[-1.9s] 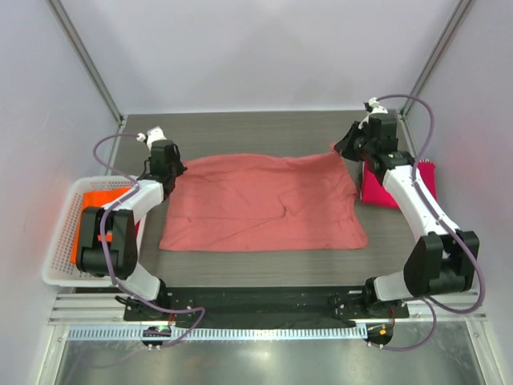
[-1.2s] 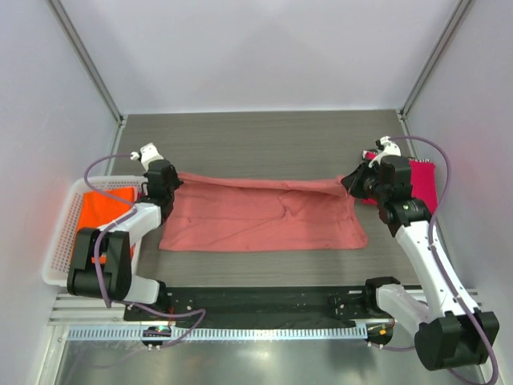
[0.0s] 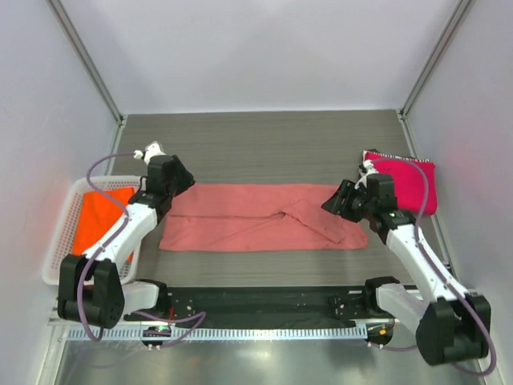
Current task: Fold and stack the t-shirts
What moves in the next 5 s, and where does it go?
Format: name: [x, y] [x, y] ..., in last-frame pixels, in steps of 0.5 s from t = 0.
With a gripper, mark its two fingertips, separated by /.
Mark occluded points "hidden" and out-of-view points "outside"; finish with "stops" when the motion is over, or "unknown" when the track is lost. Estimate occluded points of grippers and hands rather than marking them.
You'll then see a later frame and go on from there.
salmon pink t-shirt: [263, 217] [263, 217] [263, 217] [263, 217] [263, 217] [264, 216] [263, 215] [257, 211] [242, 204] [239, 203] [237, 201]
robot's left gripper: [181, 182]/[192, 176] [259, 176]/[270, 173] [295, 188]/[304, 187] [299, 192]/[308, 191] [299, 192]/[308, 191] [300, 191]/[309, 189] [295, 189]/[306, 187] [288, 184]/[298, 182] [272, 171]/[281, 168] [267, 168]/[277, 165] [266, 167]/[275, 164]
robot's right gripper: [322, 206]/[333, 210] [313, 199]/[314, 199] [312, 201]/[312, 201] [305, 211]/[305, 211] [305, 213]/[315, 215] [310, 203]/[322, 206] [307, 203]/[312, 203] [305, 205]/[305, 206] [290, 218]/[298, 219] [293, 186]/[300, 186] [299, 192]/[299, 192]

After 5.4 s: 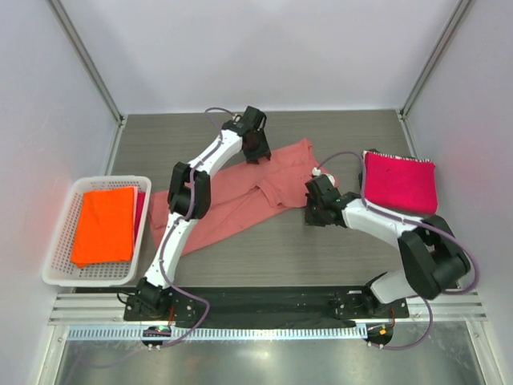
salmon pink t-shirt: [233, 199] [221, 185] [220, 184] [243, 171] [255, 169] [256, 169] [256, 169] [268, 186] [273, 189] stops
robot's left gripper: [258, 163]/[268, 159] [227, 151]/[237, 144] [222, 152]/[244, 142] [213, 193]/[241, 191] [228, 230]/[249, 240] [250, 236]/[265, 245] [258, 247]/[258, 247] [301, 260]/[301, 260] [301, 250]/[327, 260] [230, 225]/[256, 225] [222, 256]/[238, 253]
robot's right gripper: [308, 221]/[308, 221] [291, 200]/[307, 205] [269, 161]/[280, 170] [278, 148]/[279, 149] [302, 133]/[303, 134] [300, 133]/[301, 134] [300, 133]/[301, 134] [294, 135]/[294, 135] [288, 127]/[298, 137] [314, 173]/[327, 182] [312, 249]/[325, 254]

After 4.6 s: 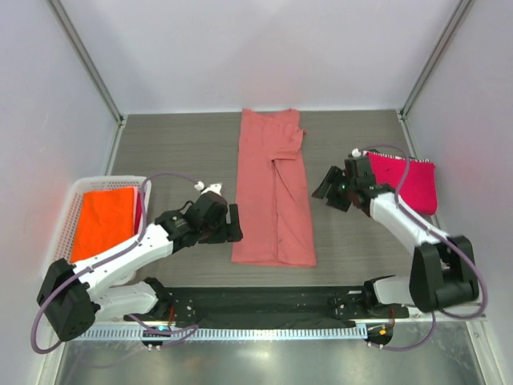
salmon pink t-shirt: [273, 189] [273, 189] [273, 189] [273, 189] [273, 189] [272, 184] [272, 167] [272, 161] stops
robot's left gripper: [219, 237]/[242, 235] [227, 258]/[239, 256] [234, 257]/[239, 256] [225, 257]/[238, 254] [239, 257]/[239, 257] [238, 238]/[239, 238] [241, 189]/[242, 189] [242, 164]/[242, 164] [226, 178]/[242, 164] [229, 202]/[240, 195] [233, 206]/[242, 201]
robot's right gripper: [314, 194]/[328, 202] [312, 256]/[323, 261] [312, 262]/[313, 263] [312, 263]/[313, 263] [311, 262]/[312, 263] [309, 233]/[309, 233] [308, 182]/[309, 182] [306, 163]/[307, 163] [303, 167]/[318, 177] [305, 195]/[314, 200] [304, 202]/[306, 203]

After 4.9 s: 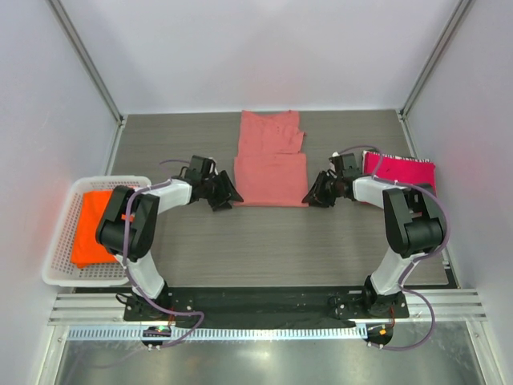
salmon pink t-shirt: [272, 160] [271, 160] [270, 177] [270, 196] [271, 192] [271, 186] [271, 181] stops
robot's left gripper: [233, 207]/[242, 200] [238, 205]/[239, 204] [236, 220]/[236, 220] [232, 235]/[232, 235] [236, 205]/[236, 204] [235, 172]/[235, 172] [229, 170]/[244, 156] [230, 171]/[243, 163] [238, 169]/[247, 164] [240, 169]/[247, 165] [243, 170]/[250, 166]
robot's right gripper: [304, 201]/[307, 203] [304, 203]/[304, 203] [306, 210]/[306, 210] [316, 224]/[317, 224] [312, 189]/[313, 189] [308, 163]/[308, 164] [298, 152]/[313, 163] [297, 160]/[309, 166] [300, 159]/[315, 163] [348, 168]/[358, 169] [360, 183]/[368, 181]

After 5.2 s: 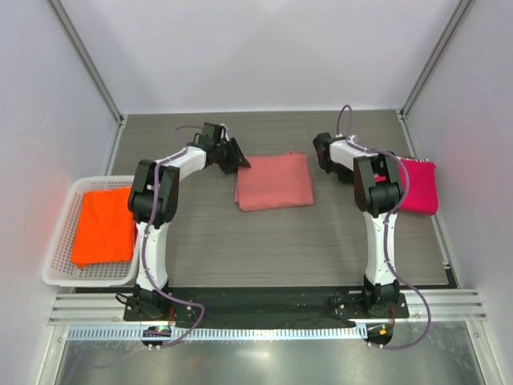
salmon pink t-shirt: [273, 182] [273, 182] [273, 182] [273, 181] [272, 179] [278, 185] [321, 179] [353, 178] [360, 179] stops
folded magenta t-shirt stack: [399, 183] [360, 181] [360, 181] [360, 181] [360, 181] [360, 181] [360, 181] [360, 181] hidden [360, 181] [360, 181]
robot's left gripper: [243, 170]/[250, 166] [237, 169]/[243, 165] [237, 170]/[243, 166] [240, 169]/[246, 165] [245, 163]/[245, 163] [248, 159]/[249, 159] [289, 158]/[290, 158] [329, 158]/[329, 157] [338, 148]/[338, 147] [298, 154]/[317, 146] [231, 140]/[252, 130]
robot's right gripper: [365, 184]/[365, 184] [323, 182]/[328, 181] [302, 156]/[317, 160] [294, 158]/[305, 162] [293, 157]/[294, 157] [305, 160]/[306, 160] [370, 153]/[370, 153] [401, 165]/[402, 166] [406, 163]/[406, 163] [388, 140]/[404, 152] [318, 151]/[318, 151]

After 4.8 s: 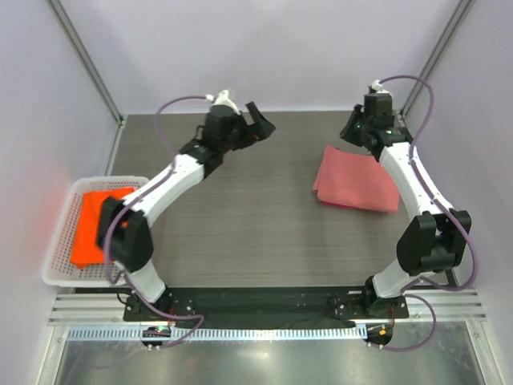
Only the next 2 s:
salmon pink t-shirt: [358, 180] [361, 180] [371, 180] [389, 183] [394, 184]
folded magenta t-shirt stack: [360, 181] [363, 181] [372, 181] [390, 183] [394, 183]
robot's left gripper: [252, 136]/[274, 127] [219, 175]/[242, 166] [216, 182]/[239, 174] [209, 196]/[232, 187] [195, 212]/[217, 205]
robot's right gripper: [341, 134]/[346, 136] [304, 181]/[304, 181] [329, 184]/[329, 184] [348, 187]/[358, 188] [307, 189]/[335, 189]

